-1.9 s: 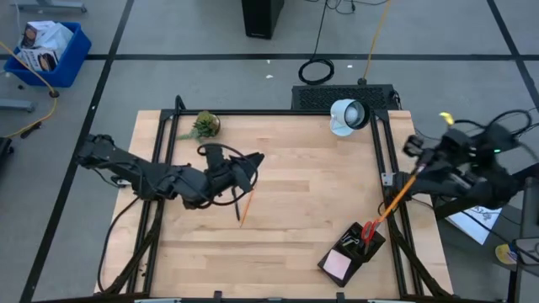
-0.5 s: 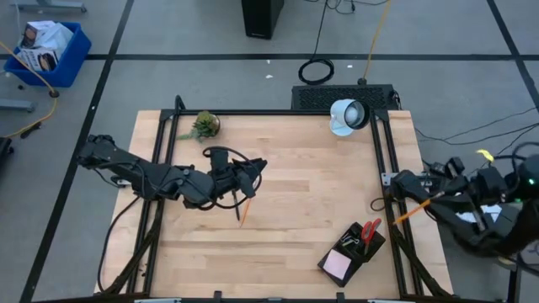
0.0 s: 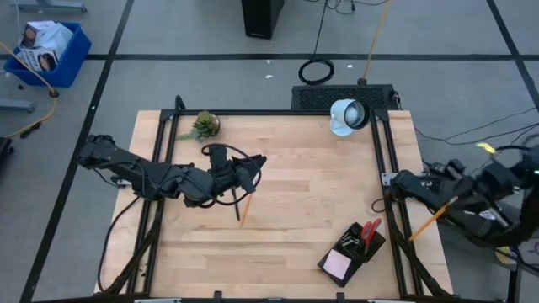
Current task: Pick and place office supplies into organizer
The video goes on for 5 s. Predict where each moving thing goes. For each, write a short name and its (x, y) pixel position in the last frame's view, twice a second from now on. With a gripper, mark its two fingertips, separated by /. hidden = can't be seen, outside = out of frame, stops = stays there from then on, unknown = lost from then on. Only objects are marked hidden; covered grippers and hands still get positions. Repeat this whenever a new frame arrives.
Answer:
orange pencil: (432, 220) (403, 186) (342, 154) (360, 212) (372, 233) (372, 238) (369, 241) (366, 245) (364, 248) stops
robot's left gripper: (263, 155)/(266, 156) (264, 152)/(267, 154) (261, 148)/(264, 149) (262, 149)/(265, 150) (262, 149)/(265, 150) (262, 150)/(265, 151) (262, 147)/(265, 148) (262, 148)/(265, 149) (262, 148)/(265, 149) (268, 163)/(271, 166) (260, 179)/(265, 181)
robot's right gripper: (443, 207)/(442, 206) (414, 176)/(413, 175) (352, 137)/(352, 136) (368, 193)/(367, 193) (383, 222)/(382, 221) (380, 234)/(379, 233) (371, 236)/(370, 235) (365, 245)/(364, 244) (370, 255)/(363, 247) (377, 233)/(369, 224) (398, 184)/(391, 174)

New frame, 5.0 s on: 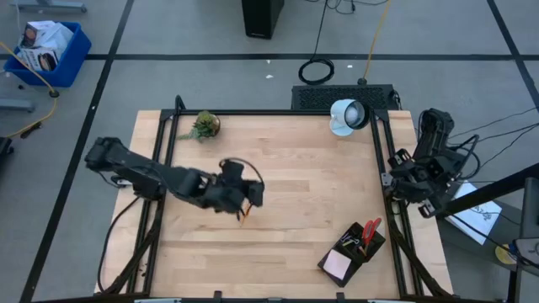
orange pencil: (248, 205) hidden hidden (248, 205) (248, 205) (248, 205) (249, 205) (266, 199) (290, 190) (306, 182) (310, 179)
robot's left gripper: (260, 179)/(265, 181) (250, 204)/(255, 205) (249, 208)/(254, 209) (244, 206)/(249, 207) (243, 209)/(248, 210) (242, 212)/(247, 213) (245, 212)/(246, 213) (263, 207)/(264, 207) (287, 200)/(287, 200) (308, 188)/(308, 188) (310, 190)/(310, 190)
robot's right gripper: (398, 184)/(391, 174) (389, 178)/(385, 168) (389, 175)/(384, 166) (387, 174)/(383, 166) (387, 174)/(383, 166) (387, 174)/(383, 166) (387, 174)/(383, 166) (376, 168)/(374, 162) (368, 163)/(369, 159) (362, 168)/(361, 167) (362, 166)/(360, 166)

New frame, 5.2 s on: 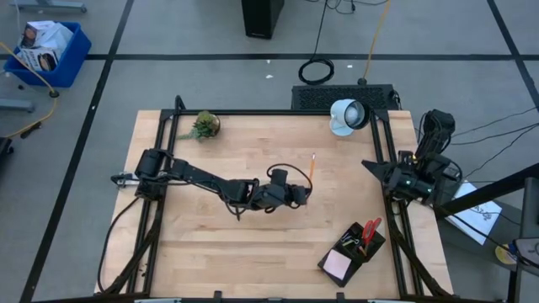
robot's right gripper: (363, 163)/(363, 162) (375, 148)/(374, 144) (393, 121)/(390, 116) (424, 105)/(413, 98) (397, 172)/(391, 160) (340, 189)/(336, 182) (330, 172)/(330, 169) (326, 168)/(325, 168) (319, 163)/(318, 164) (314, 155)/(313, 156) (314, 156)/(313, 156)

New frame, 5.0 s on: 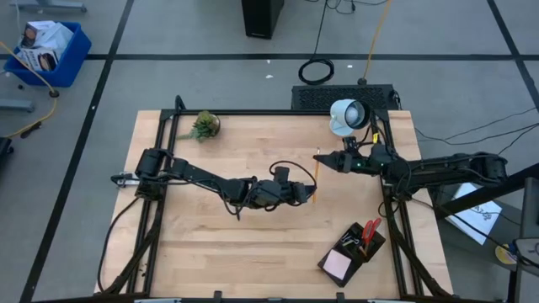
orange pencil: (361, 251) (361, 251) (361, 251) (361, 251) (361, 251) (361, 251) (361, 251) (361, 251) (364, 248) (369, 244) (371, 243)
orange pencil: (316, 176) (326, 179) (366, 188) (406, 197) (414, 225) (405, 242) (387, 238) (379, 241) stops
robot's left gripper: (316, 186)/(316, 186) (317, 197)/(318, 197) (315, 199)/(316, 199) (315, 189)/(316, 189) (313, 192)/(314, 192) (313, 194)/(313, 194) (313, 194)/(314, 194) (317, 195)/(318, 195) stops
robot's right gripper: (314, 156)/(313, 156) (325, 158)/(324, 157) (379, 165)/(377, 164) (423, 174)/(421, 173) (430, 224)/(428, 223) (413, 257)/(411, 255) (384, 232)/(384, 230) (382, 236)/(381, 235) (373, 241)/(372, 239) (374, 253)/(370, 246) (397, 234)/(389, 226)

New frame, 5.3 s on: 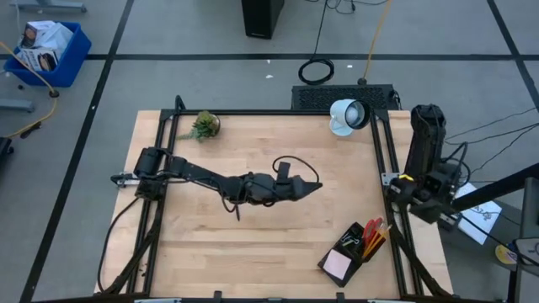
black pen: (236, 203) (236, 203) (236, 203) (236, 203) hidden hidden hidden hidden hidden hidden (302, 194)
robot's left gripper: (322, 186)/(323, 186) (249, 202)/(251, 202) (223, 224)/(226, 224) (241, 220)/(249, 219) (240, 211)/(247, 211) (234, 213)/(241, 213) (234, 214)/(241, 214) (240, 214)/(240, 214) (244, 213)/(245, 213) (270, 210)/(270, 210) (301, 208)/(301, 208)
robot's right gripper: (411, 212)/(400, 206) (395, 201)/(387, 194) (392, 197)/(385, 190) (392, 199)/(385, 192) (392, 199)/(385, 193) (391, 201)/(384, 194) (388, 199)/(382, 192) (388, 198)/(382, 191) (381, 195)/(377, 188) (369, 182)/(368, 176) (363, 180)/(361, 178)

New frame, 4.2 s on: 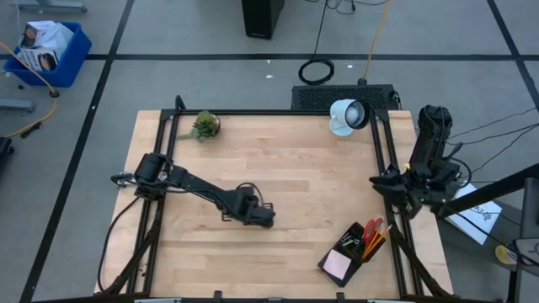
black pen: hidden hidden (309, 190) (316, 188) (316, 189) (316, 189) (316, 189) (316, 189) (316, 189) (328, 195) (348, 207)
robot's left gripper: (250, 213)/(251, 213) (282, 208)/(282, 208) (309, 205)/(310, 205) (317, 202)/(317, 202) (317, 204)/(318, 204) (317, 204)/(318, 204) (317, 203)/(318, 203) (317, 203)/(318, 203) (317, 203)/(318, 203) (318, 208)/(319, 208) (305, 199)/(307, 199)
robot's right gripper: (374, 187)/(371, 182) (368, 179)/(366, 175) (360, 179)/(358, 178) (361, 175)/(358, 173) (363, 174)/(357, 171) (336, 168)/(333, 166) (321, 171)/(318, 172) (313, 173)/(310, 174) (311, 172)/(310, 172) (319, 175)/(317, 175) (346, 181)/(344, 180)

